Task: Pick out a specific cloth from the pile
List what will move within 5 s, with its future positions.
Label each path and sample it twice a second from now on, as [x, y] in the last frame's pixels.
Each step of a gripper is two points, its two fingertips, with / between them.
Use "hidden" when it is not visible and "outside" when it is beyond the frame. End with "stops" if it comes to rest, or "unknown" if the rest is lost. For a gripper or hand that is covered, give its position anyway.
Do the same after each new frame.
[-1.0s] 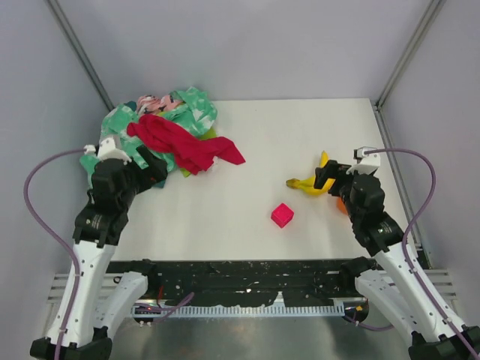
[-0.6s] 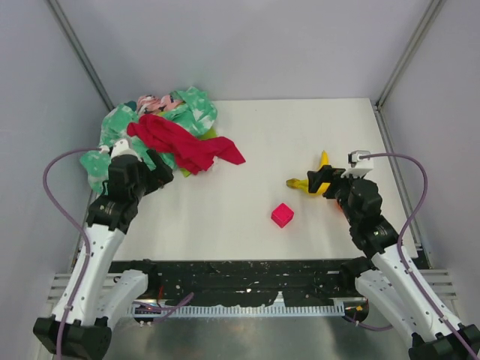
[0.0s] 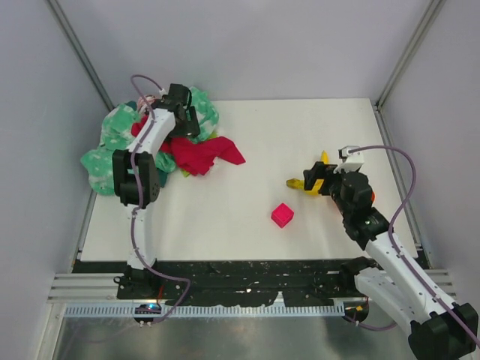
lime green cloth: [191, 145] [191, 143] [191, 146] [185, 146] [182, 147] [182, 141] [185, 134] [204, 112] [327, 109] [341, 111] [319, 121]
red cloth: [185, 146] [184, 144] [135, 127] [137, 141] [137, 142] [142, 148] [145, 150] [151, 165] [152, 165] [151, 161] [150, 161]
green and white patterned cloth: [145, 137] [141, 137] [145, 125] [147, 130] [147, 130] [145, 132] [143, 133] [164, 132] [185, 140] stops
pink patterned cloth: [158, 105] hidden [163, 102] [149, 102] [149, 102] [149, 103] [149, 104] hidden [173, 112] stops
left gripper: [195, 135]/[180, 136] [177, 130]/[165, 129] [125, 103]/[115, 103] [126, 119]/[116, 119] [127, 120]/[117, 120] [130, 125]/[121, 125] [133, 128]/[123, 128] [139, 134]/[129, 136] [143, 134]/[133, 136] [142, 90]/[154, 121] [150, 119]/[162, 152]
right gripper: [307, 189]/[323, 194] [299, 187]/[316, 191] [231, 175]/[247, 173] [187, 155]/[199, 153] [187, 156]/[192, 157] [188, 144]/[192, 146] [191, 131]/[195, 133] [201, 52]/[205, 53] outside [338, 48]/[343, 47] [333, 98]/[341, 102]

